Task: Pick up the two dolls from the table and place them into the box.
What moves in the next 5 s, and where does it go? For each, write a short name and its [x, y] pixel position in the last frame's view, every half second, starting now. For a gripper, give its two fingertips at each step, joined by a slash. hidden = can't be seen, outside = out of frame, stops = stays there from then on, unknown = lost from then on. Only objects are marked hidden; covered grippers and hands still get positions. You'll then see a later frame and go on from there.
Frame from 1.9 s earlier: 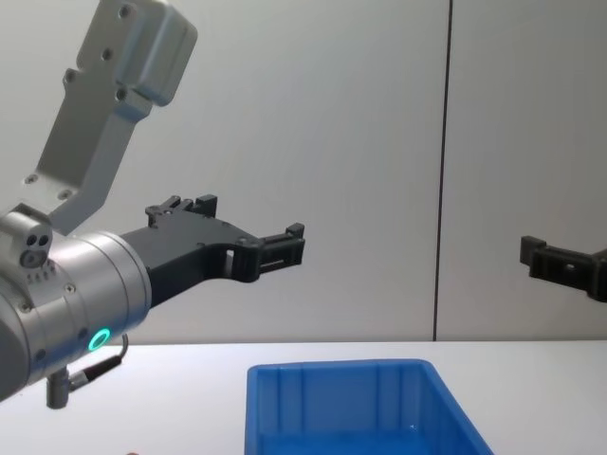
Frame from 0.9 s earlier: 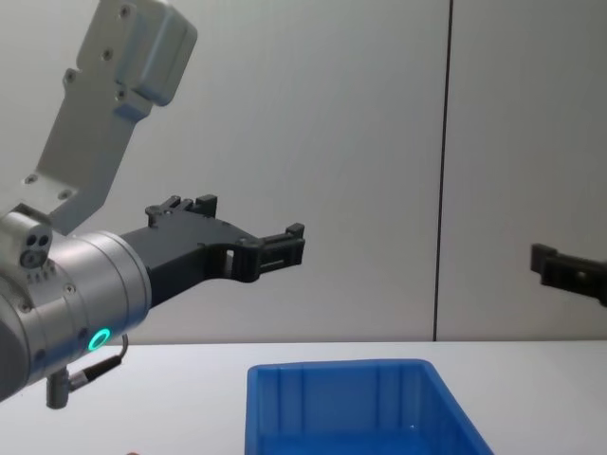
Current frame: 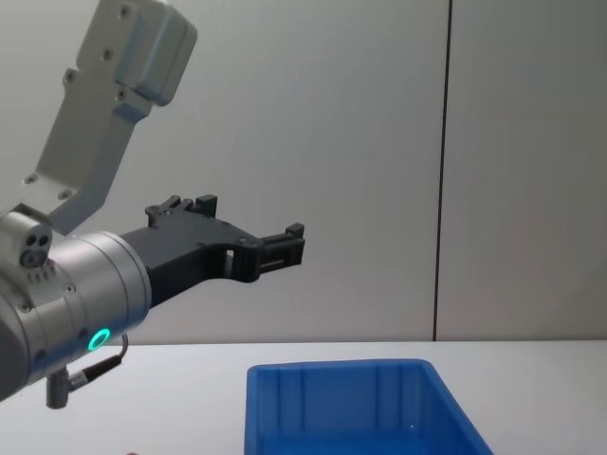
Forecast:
pink toy pig: hidden hidden hidden hidden [605, 400] [555, 334] [459, 315] hidden hidden hidden hidden
robot's right gripper: outside outside outside outside outside [563, 385]/[585, 373] [465, 363]/[485, 349] [368, 400]/[406, 369] [387, 405]/[441, 367] [480, 432]/[535, 399] outside/[573, 439]

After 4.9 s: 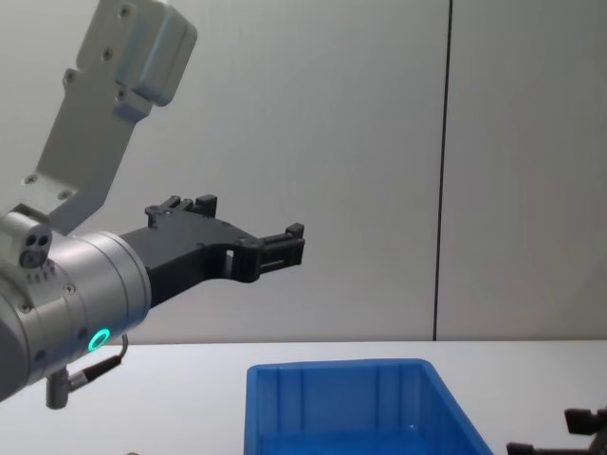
blue toy: hidden hidden hidden hidden [463, 364] [427, 425] hidden hidden hidden hidden hidden
robot's left gripper: [213, 207]/[294, 235] [213, 207]/[294, 235] [213, 207]/[294, 235] [213, 207]/[294, 235] [213, 207]/[294, 235] [213, 207]/[294, 235] [213, 207]/[294, 235] [213, 207]/[294, 235] [193, 214]/[275, 245] [118, 268]/[203, 300] [68, 347]/[156, 381]
robot's right gripper: outside/[569, 430] outside outside outside [489, 393]/[502, 383] [410, 380]/[434, 362] [403, 390]/[451, 357] [480, 377]/[531, 347] [520, 371]/[571, 344] [534, 369]/[584, 343] [538, 369]/[588, 343]

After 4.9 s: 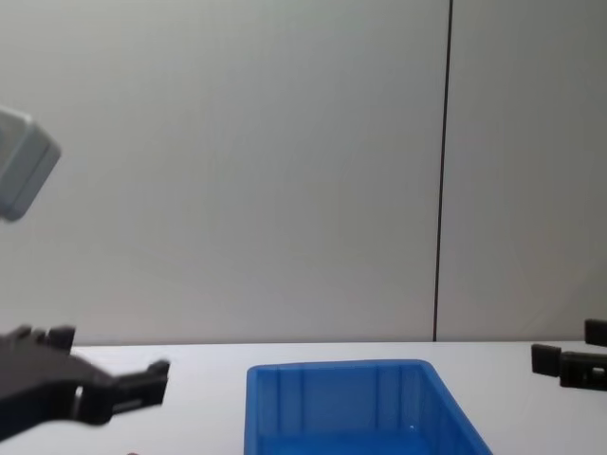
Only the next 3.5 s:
brown toy animal: [127, 453] [127, 453] [127, 453] [130, 452] [142, 438] [165, 407] [229, 307] [294, 413]
robot's left gripper: [75, 330]/[162, 364] [66, 400]/[153, 435] [77, 448]/outside outside outside [140, 390]/[172, 405] [209, 289]/[241, 304] [278, 279]/[324, 300]

